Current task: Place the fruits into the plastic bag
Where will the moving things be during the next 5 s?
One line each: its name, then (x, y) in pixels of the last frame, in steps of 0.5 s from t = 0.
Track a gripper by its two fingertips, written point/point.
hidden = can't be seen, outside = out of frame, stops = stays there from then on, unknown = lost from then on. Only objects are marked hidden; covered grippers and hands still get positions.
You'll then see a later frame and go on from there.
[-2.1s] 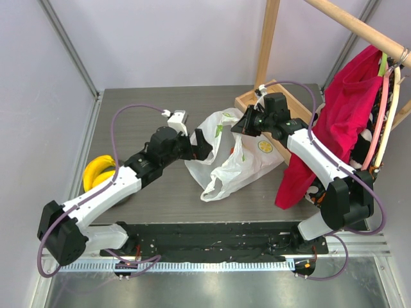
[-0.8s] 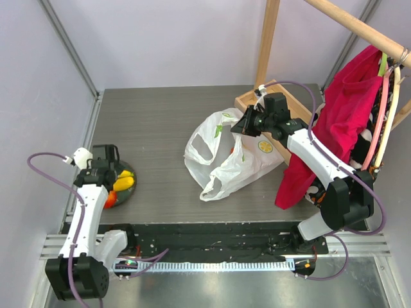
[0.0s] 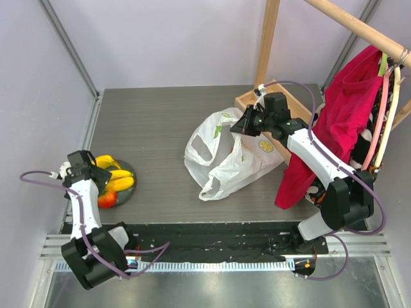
orange persimmon: (107, 199) (109, 198) (113, 197) (109, 190) (109, 180) (123, 160) (155, 147) (205, 138) (225, 143) (226, 147) hidden
robot's left gripper: (94, 203)/(105, 182) (99, 206)/(109, 184) (101, 201)/(108, 187) (100, 199)/(105, 185) (95, 185)/(101, 171) (108, 159)/(116, 146) (144, 145)/(154, 134) (197, 131)/(209, 123) (217, 138)/(230, 132) (225, 152)/(239, 147) (224, 165)/(239, 160)

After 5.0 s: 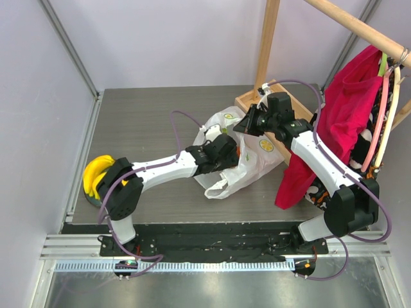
yellow banana bunch: (100, 171) (100, 171) (100, 171) (100, 171) (100, 171) (100, 171) hidden (100, 171) (100, 171) (101, 169) (93, 163)
robot's left gripper: (224, 165)/(239, 160) (220, 168)/(238, 163) (215, 159)/(233, 156) (188, 150)/(206, 147) (128, 160)/(148, 148) (106, 170)/(124, 154) (105, 169)/(120, 155) (107, 166)/(121, 152) (109, 165)/(120, 154) (110, 163)/(115, 159) (106, 158)/(109, 155)

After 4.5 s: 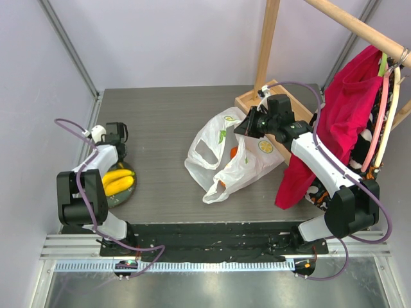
yellow banana bunch: (101, 169) (93, 163) (123, 138) (165, 133) (202, 146) (235, 157) (227, 151) (228, 161) (230, 167) (230, 162) (229, 161)
robot's left gripper: (110, 163)/(115, 159) (106, 158)/(109, 155) (122, 135)/(126, 133) (170, 135)/(173, 135) (222, 162)/(224, 164) (238, 165)/(239, 167) (229, 156)/(230, 158) (228, 164)/(230, 165) (242, 170)/(244, 171) (240, 166)/(246, 168) (236, 163)/(244, 167)

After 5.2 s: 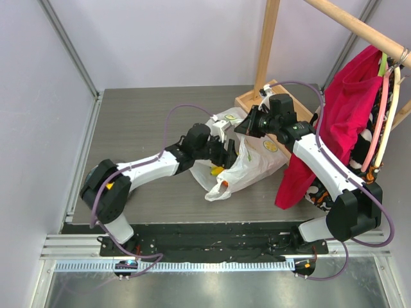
white plastic bag: (238, 154) (237, 155) (236, 156) (236, 156) (233, 157) (230, 156) (232, 153) (228, 150) (198, 147) (182, 154) (191, 152)
robot's left gripper: (233, 159)/(243, 164) (212, 149)/(225, 156) (204, 155)/(218, 160) (217, 153)/(228, 156) (212, 142)/(212, 142) (196, 141)/(196, 141) (198, 145)/(198, 145) (196, 144)/(196, 144) (173, 73)/(173, 73) (179, 108)/(179, 108) (177, 93)/(177, 93)
robot's right gripper: (236, 130)/(236, 130) (236, 130)/(236, 130) (235, 130)/(235, 130) (235, 130)/(235, 130) (231, 127)/(245, 129) (199, 186)/(212, 178) (202, 206)/(219, 201) (200, 194)/(200, 194) (239, 112)/(239, 112) (224, 146)/(224, 146) (236, 130)/(236, 130)

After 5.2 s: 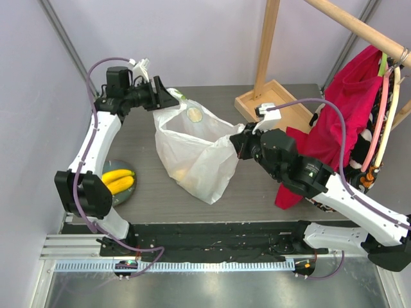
single yellow banana: (110, 180) (110, 180) (110, 180) (110, 180) (110, 179) (110, 179) (110, 177) (109, 175) (126, 143) (160, 92) (213, 103)
robot's left gripper: (170, 103)/(179, 102) (116, 121)/(141, 118) (94, 173)/(114, 158) (90, 180)/(110, 165) (104, 174)/(125, 163) (111, 178)/(124, 159) (111, 177)/(123, 158) (112, 176)/(120, 163) (109, 160)/(114, 154) (167, 102)/(175, 100) (218, 116)/(226, 117)

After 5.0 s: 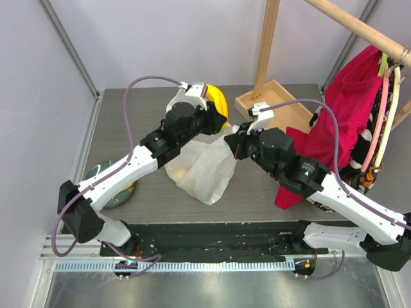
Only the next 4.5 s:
white plastic bag: (197, 147) (197, 149) (196, 151) (198, 152) (202, 156) stops
single yellow banana: (215, 104) (201, 122) (196, 135) hidden (206, 155) (204, 155) stops
robot's left gripper: (218, 116)/(225, 117) (203, 134)/(210, 135) (197, 147)/(204, 147) (193, 153)/(211, 154) (195, 153)/(213, 154) (215, 137)/(233, 142) (216, 130)/(232, 135) (193, 116)/(212, 123) (128, 130)/(150, 121) (116, 184)/(127, 162)

